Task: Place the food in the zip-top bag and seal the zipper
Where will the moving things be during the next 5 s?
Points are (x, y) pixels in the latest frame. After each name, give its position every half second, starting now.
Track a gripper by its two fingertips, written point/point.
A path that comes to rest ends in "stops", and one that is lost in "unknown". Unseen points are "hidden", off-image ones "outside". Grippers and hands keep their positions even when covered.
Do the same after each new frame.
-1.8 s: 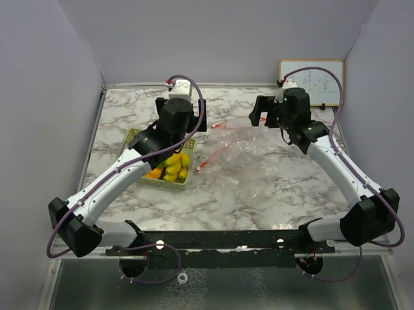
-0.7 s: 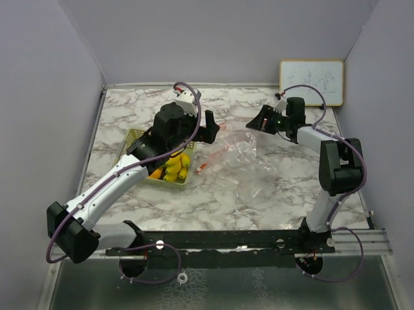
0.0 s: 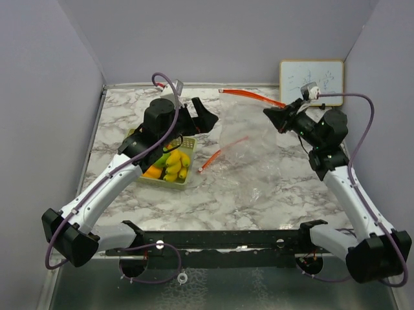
clear zip-top bag with orange zipper: (248, 124) (251, 129) (245, 131) (239, 134) (232, 130) (223, 129) (219, 132) (222, 134) (225, 133) (227, 132) (229, 131)
robot's left gripper: (197, 120)/(217, 117) (218, 129)/(226, 116) (230, 118)/(236, 101) (233, 123)/(238, 109) (236, 117)/(236, 117) (219, 123)/(219, 123) (221, 134)/(221, 134) (219, 135)/(219, 135) (209, 139)/(209, 139) (202, 127)/(210, 127) (209, 131)/(224, 132)
robot's right gripper: (265, 109)/(265, 109) (265, 119)/(265, 119) (254, 126)/(254, 126) (247, 129)/(247, 129) (246, 130)/(246, 130) (241, 127)/(258, 113) (220, 131)/(234, 122) (225, 130)/(233, 126) (246, 126)/(246, 126) (250, 125)/(250, 125) (244, 123)/(244, 123)

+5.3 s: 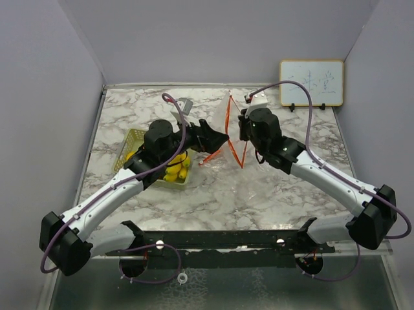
clear zip-top bag with orange zipper: (231, 131) (229, 130) (227, 132) (226, 132) (210, 128) (180, 118) (151, 117) (135, 121) (129, 123) stops
pale green basket: (156, 159) (156, 159) (156, 159) (156, 159) (156, 159) (156, 159) (156, 159) (157, 159) (158, 158) (166, 143) (196, 113)
red apple: hidden (159, 141) (159, 141) (159, 141) (159, 141) (159, 141) (159, 141) (160, 140) (162, 139) (172, 127) (209, 102)
green apple: hidden hidden hidden hidden hidden (161, 157) (161, 157) (162, 157) (163, 156) (169, 141) (199, 113)
yellow mango: hidden (144, 154) (144, 154) (144, 154) hidden hidden hidden (144, 154) (145, 154) (151, 138) (187, 104)
orange bell pepper: hidden hidden hidden hidden hidden (151, 170) (151, 170) (152, 170) (154, 169) (158, 152) (186, 119)
bunch of bananas: (176, 166) (176, 166) (176, 166) (176, 166) (176, 166) (176, 166) (176, 166) (177, 165) (180, 164) (184, 152) (206, 127)
single banana: (131, 162) (131, 162) (131, 162) (131, 162) (131, 162) hidden hidden hidden (133, 164) (142, 146) (174, 106)
robot's left gripper: (211, 131)/(228, 136) (210, 137)/(230, 140) (209, 133)/(228, 133) (207, 132)/(207, 132) (191, 121)/(191, 121) (171, 114)/(171, 114) (123, 112)/(123, 112) (122, 118)/(122, 118) (119, 120)/(119, 120) stops
robot's right gripper: (240, 122)/(240, 122) (237, 121)/(237, 121) (235, 123)/(235, 123) (252, 118)/(252, 118) (224, 126)/(236, 120) (226, 124)/(243, 110) (202, 140)/(218, 134) (186, 142)/(199, 138) (191, 142)/(193, 141) (198, 132)/(202, 131) (229, 114)/(232, 115)

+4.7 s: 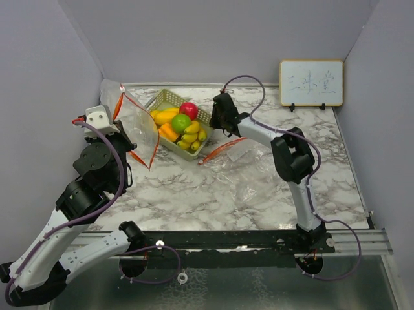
clear zip-top bag with orange zipper: (131, 124) (131, 125) (141, 126) (161, 130) (181, 145) (196, 156) (201, 159) (204, 155) (208, 152) (211, 153) (211, 157)
clear zip-top bag with orange zipper: (242, 169) (242, 169) (249, 190) (260, 217) (262, 223) stops
pale green basket: (178, 125) (206, 107) (233, 122) (242, 147) (243, 152) stops
red apple: (188, 111) (219, 98) (249, 114) (256, 139) (256, 144) (255, 144) (252, 144) (243, 139) (231, 139) (226, 141) (218, 139)
green apple: (181, 123) (208, 107) (236, 122) (243, 146) (244, 152) (242, 154) (241, 156) (242, 154) stops
yellow mango: (166, 118) (197, 98) (228, 114) (232, 138) (232, 143) stops
orange bell pepper: (169, 132) (194, 112) (222, 129) (229, 154) (229, 160) stops
bunch of bananas: (192, 136) (213, 123) (240, 138) (249, 164) (250, 169) stops
single banana: (156, 120) (184, 99) (214, 117) (218, 141) (218, 146) (217, 147) (217, 147) (217, 147) (217, 147) (217, 147) hidden
robot's left gripper: (120, 121)/(120, 121) (121, 123)/(121, 123) (129, 122)/(129, 122) (149, 123)/(149, 123) (168, 135)/(168, 135) (189, 152)/(189, 152) (195, 152)/(195, 152) (197, 153)/(197, 153) (203, 145)/(203, 145) (210, 143)/(210, 143) (210, 147)/(210, 147)
robot's right gripper: (210, 123)/(213, 123) (238, 114)/(241, 115) (275, 126)/(278, 128) (277, 159)/(281, 160) (269, 136)/(283, 140) (250, 140)/(266, 142) (248, 143)/(259, 144) (250, 132)/(261, 132) (235, 144)/(239, 139) (228, 149)/(230, 142) (222, 140)/(230, 136)

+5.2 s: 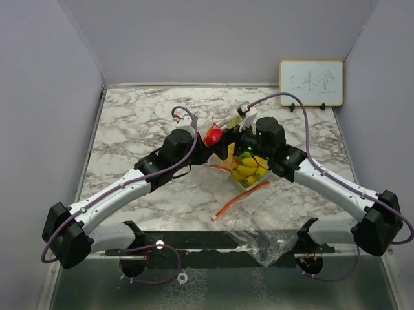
clear zip-top bag with orange zipper: (211, 159) (197, 156) (192, 158) (197, 157) (197, 157) (198, 157) (198, 158) (196, 158) stops
red apple: (215, 138) (196, 164) (187, 169) (188, 169) (188, 169) (188, 170) (187, 171) (186, 173) (185, 171) stops
green apple: (243, 152) (243, 152) (243, 152) (245, 148) (238, 138) (211, 154) (206, 155) (192, 156) (189, 153) stops
robot's left gripper: (212, 151)/(212, 151) (192, 152)/(192, 152) (186, 155)/(186, 155) (193, 156)/(193, 156) (193, 155)/(193, 155) (197, 153)/(197, 153) (197, 154)/(197, 154) (191, 155)/(191, 155) (185, 149)/(185, 149) (189, 153)/(189, 153) (189, 152)/(189, 152)
robot's right gripper: (211, 145)/(227, 137) (226, 132)/(248, 126) (236, 139)/(258, 137) (234, 149)/(248, 146) (221, 133)/(231, 125) (196, 152)/(203, 145) (196, 145)/(214, 138) (220, 123)/(243, 118) (220, 136)/(238, 128) (217, 145)/(229, 136) (224, 124)/(233, 118)

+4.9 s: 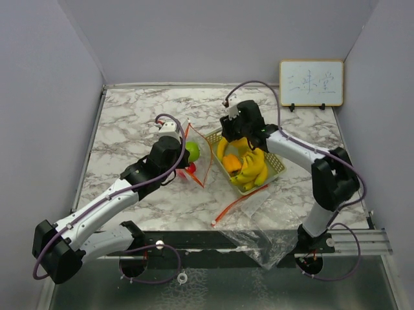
clear zip-top bag with orange zipper: (193, 157) (195, 157) (197, 159) (199, 161) (190, 156) (189, 158) (189, 159) (189, 160) (195, 163) (199, 165) (200, 164)
red apple: (186, 169) (186, 169) (188, 169) (187, 170) (179, 166) (178, 165) (178, 166) (178, 167) (182, 172) (188, 179) (188, 182)
green apple: (190, 152) (190, 150) (191, 152) (191, 150) (181, 146) (180, 147) (180, 148) (181, 149) (187, 151) (193, 158) hidden
yellow mango: (237, 138) (221, 136) (202, 152) (202, 168) (191, 164) (190, 165) (190, 166) (190, 168) (195, 170) (202, 171) (204, 172)
orange bell pepper: (232, 163) (230, 160) (230, 160) (230, 160) (231, 161) (231, 161) (233, 161) (229, 143) (209, 153) (206, 157) (199, 157)
robot's left gripper: (188, 152)/(188, 152) (192, 153)/(192, 153) (195, 154)/(195, 154) (194, 154)/(194, 154) (181, 147)/(181, 147) (177, 149)/(177, 149) (177, 150)/(177, 150) (178, 150)/(178, 150) (188, 151)/(188, 151) (193, 153)/(193, 153) (194, 155)/(194, 155)
robot's right gripper: (224, 133)/(232, 128) (214, 131)/(218, 122) (195, 148)/(198, 138) (204, 136)/(220, 124) (223, 134)/(244, 128) (224, 153)/(241, 147) (223, 162)/(233, 158) (220, 137)/(230, 131) (198, 154)/(201, 144) (198, 150)/(207, 142) (202, 135)/(220, 126)

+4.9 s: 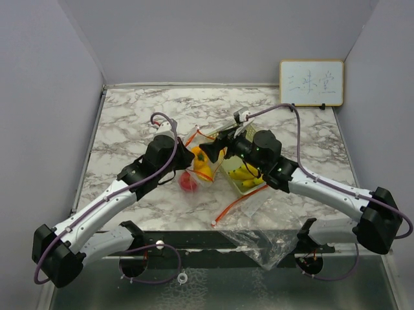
clear zip-top bag with orange zipper: (200, 164) (200, 165) (200, 165) (199, 167) (201, 180) (202, 187) (199, 186) (199, 188) (191, 186) (177, 179) (166, 172)
red apple: (188, 182) (188, 182) (188, 182) (195, 180) (200, 199) (201, 202) (198, 196) (200, 201) (193, 201) (178, 193) (166, 187)
green apple: hidden hidden hidden (175, 165) (176, 192) (176, 200) (174, 196) (176, 201) (169, 200) (153, 193) (141, 187)
yellow mango: (204, 172) (204, 173) (205, 173) (210, 168) (208, 185) (210, 187) (209, 180) (208, 184) (199, 185) (184, 178) (172, 172)
orange bell pepper: (200, 157) (197, 157) (198, 156) (194, 162) (193, 183) (194, 191) (192, 187) (193, 188) (184, 186) (167, 178) (153, 171)
robot's left gripper: (193, 154)/(193, 154) (195, 157)/(195, 157) (194, 156)/(195, 156) (163, 140)/(187, 148) (178, 154)/(192, 180) (190, 160)/(198, 179) (196, 167)/(196, 167) (196, 167)/(196, 167) (187, 163)/(187, 163) (158, 148)/(158, 148) (142, 143)/(142, 143)
robot's right gripper: (201, 144)/(218, 133) (191, 130)/(205, 127) (198, 135)/(199, 134) (193, 130)/(194, 129) (191, 154)/(191, 154) (192, 167)/(192, 166) (193, 167)/(193, 166) (192, 169)/(190, 159) (189, 162)/(189, 161) (197, 154)/(198, 153) (205, 152)/(206, 151)

